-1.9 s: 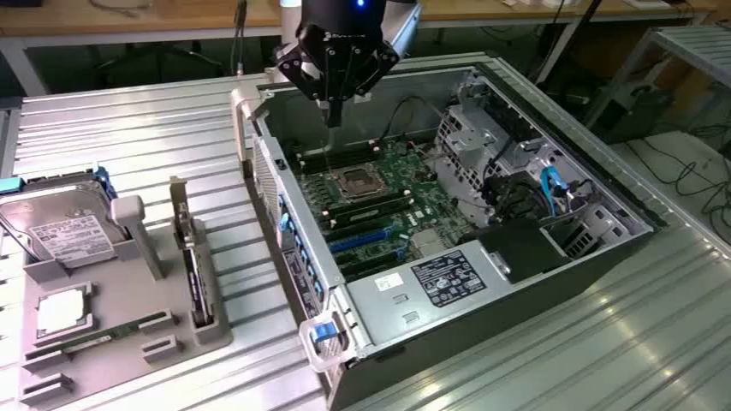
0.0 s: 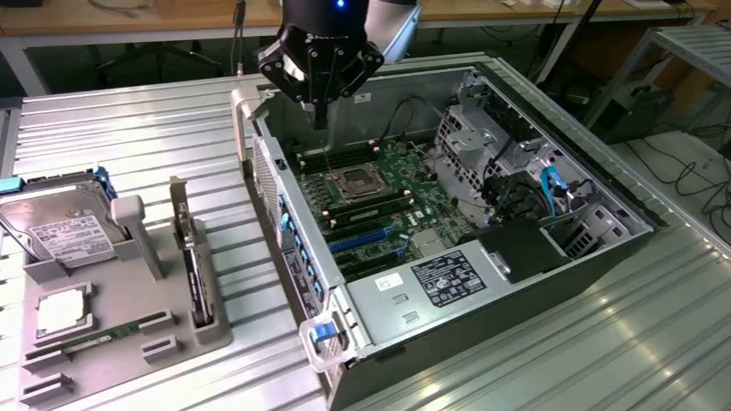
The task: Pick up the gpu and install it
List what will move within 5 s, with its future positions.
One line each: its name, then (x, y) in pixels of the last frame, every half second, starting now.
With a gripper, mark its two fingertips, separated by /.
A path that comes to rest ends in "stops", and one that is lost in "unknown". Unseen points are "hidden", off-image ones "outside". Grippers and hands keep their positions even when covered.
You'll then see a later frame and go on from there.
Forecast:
gripper: (318, 125)/(318, 125) (313, 126)/(313, 126) (310, 126)/(309, 126) (307, 127)/(307, 127) (305, 127)/(305, 127) (302, 128)/(302, 128) (299, 129)/(298, 129) (294, 130)/(293, 130) (289, 131)/(288, 131) (285, 132)/(284, 132) (281, 133)/(280, 133)

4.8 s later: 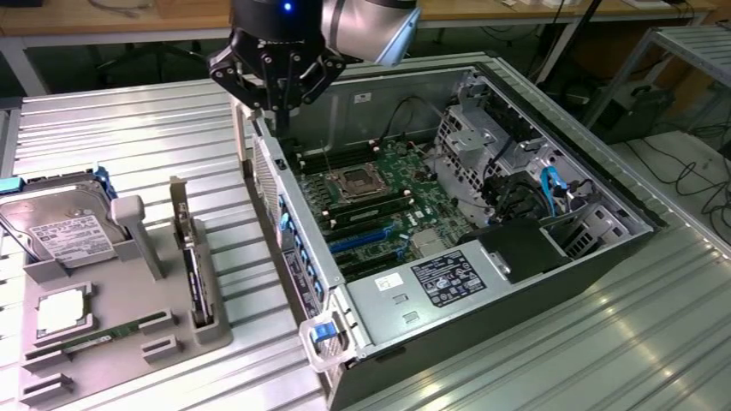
gripper: (282, 132)/(282, 132) (278, 133)/(278, 133) (275, 134)/(274, 134) (271, 135)/(270, 135) (266, 136)/(265, 136) (260, 138)/(259, 139) (255, 140)/(255, 141) (249, 143)/(249, 143) (243, 145)/(243, 145) (238, 148)/(237, 148) (232, 150)/(231, 150)

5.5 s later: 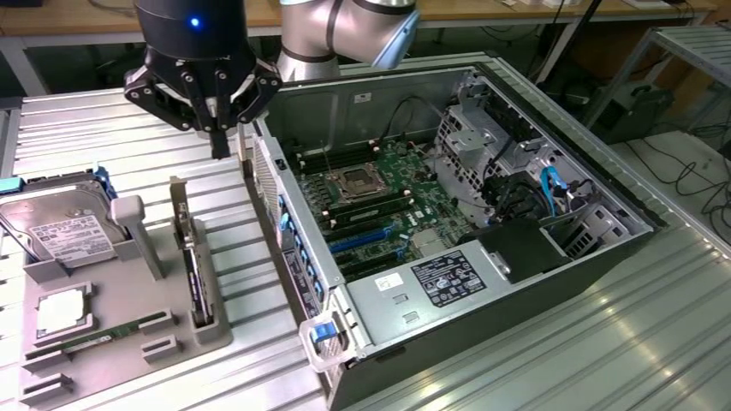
gripper: (224, 152)/(223, 152) (216, 155)/(215, 155) (204, 158)/(203, 158) (191, 162)/(191, 162) (184, 166)/(184, 166) (174, 171)/(174, 171) (163, 175)/(162, 175) (155, 181)/(154, 181) stops

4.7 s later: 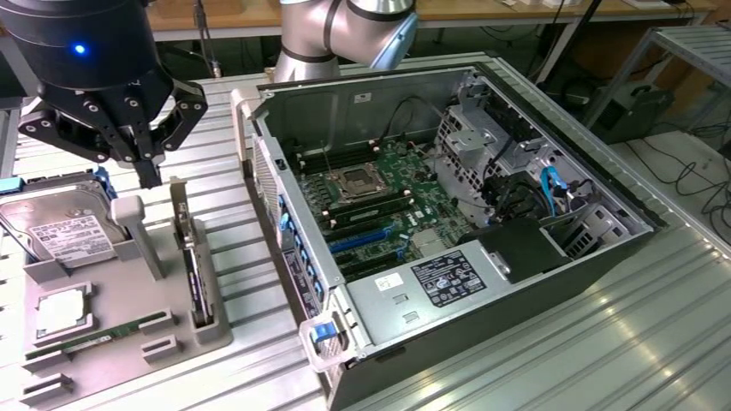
gripper: (153, 181)/(152, 182) (158, 181)/(148, 183) (175, 176)/(129, 185) (182, 177)/(124, 188) (186, 185)/(129, 197) (188, 190)/(132, 202) (189, 195)/(134, 207) (190, 199)/(136, 211) (191, 203)/(137, 215) (192, 206)/(139, 218) (193, 208)/(139, 220)

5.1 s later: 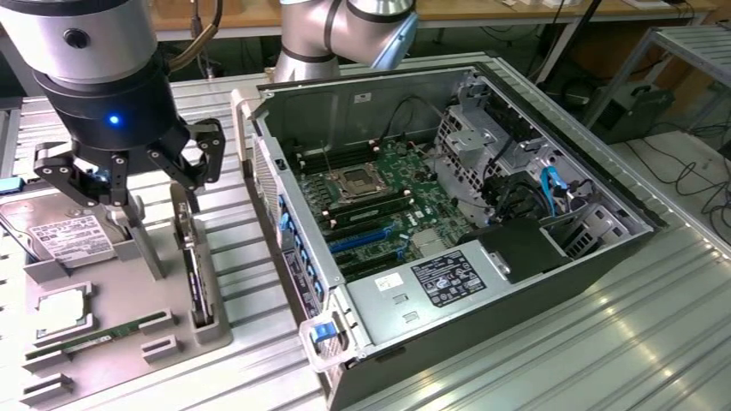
gripper: (193, 208)/(140, 220) (194, 211)/(141, 223) (194, 215)/(142, 227) (196, 220)/(144, 232) (197, 224)/(146, 237) (199, 229)/(148, 242) (200, 236)/(151, 248) (202, 242)/(153, 254) (203, 247)/(155, 259) (204, 251)/(156, 264) (205, 255)/(158, 268)

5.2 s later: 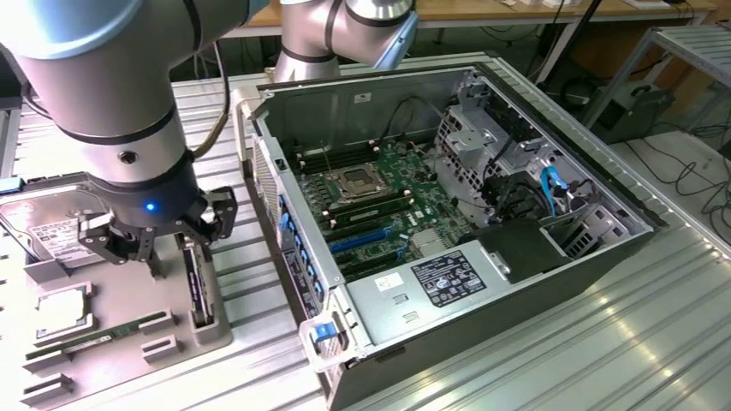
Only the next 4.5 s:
gripper: (206, 257)/(160, 269) (209, 260)/(163, 273) (210, 264)/(165, 277) (211, 268)/(167, 280) (211, 271)/(168, 282) (205, 274)/(175, 282) (205, 276)/(180, 283) stops

